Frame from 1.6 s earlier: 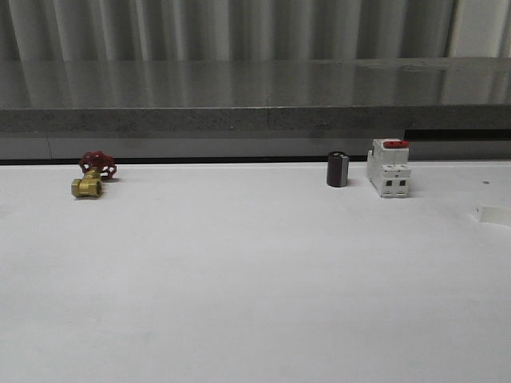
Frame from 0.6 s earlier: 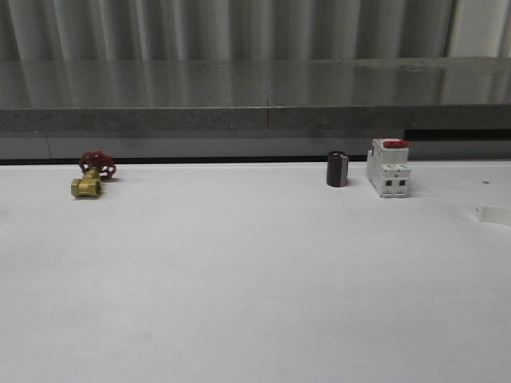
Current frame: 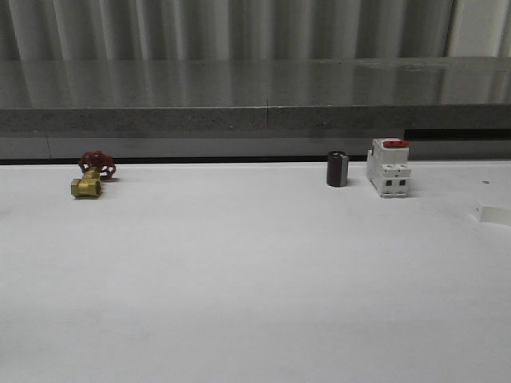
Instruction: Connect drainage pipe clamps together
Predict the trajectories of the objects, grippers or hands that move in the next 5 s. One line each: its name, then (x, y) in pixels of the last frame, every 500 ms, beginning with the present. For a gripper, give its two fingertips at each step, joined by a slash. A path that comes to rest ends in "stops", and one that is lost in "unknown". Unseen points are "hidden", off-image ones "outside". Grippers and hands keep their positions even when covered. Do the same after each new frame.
white half-ring pipe clamp: hidden hidden hidden hidden hidden (50, 186) (147, 218) (169, 242) (170, 246) stops
robot's left gripper: outside outside outside outside outside (20, 179)/(36, 178) (134, 226)/(149, 226) (129, 222)/(167, 220) (80, 112)/(80, 112) outside outside

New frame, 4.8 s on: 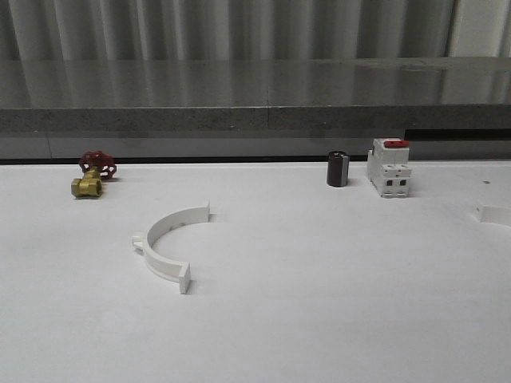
white half-ring pipe clamp: (497, 215) (497, 215) (497, 215) (497, 213) (496, 207) (495, 201) (456, 205) (350, 219) (263, 233) (237, 246) (232, 246)
robot's right gripper: outside outside outside outside outside outside outside (361, 210)/(383, 213) (266, 231)/(285, 233) (255, 247)/(273, 249) (242, 245)/(277, 251)

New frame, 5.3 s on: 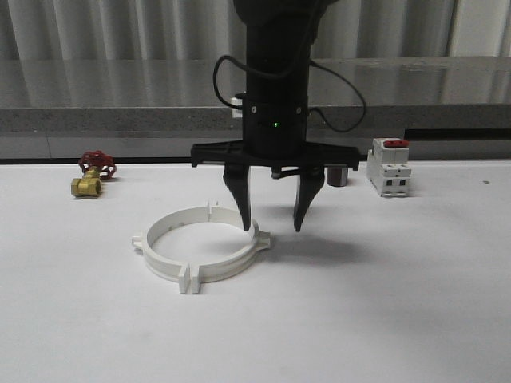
robot's right gripper: (251, 225)/(291, 227) (294, 152)/(308, 152) (435, 76)/(435, 76) outside outside outside outside outside outside stops

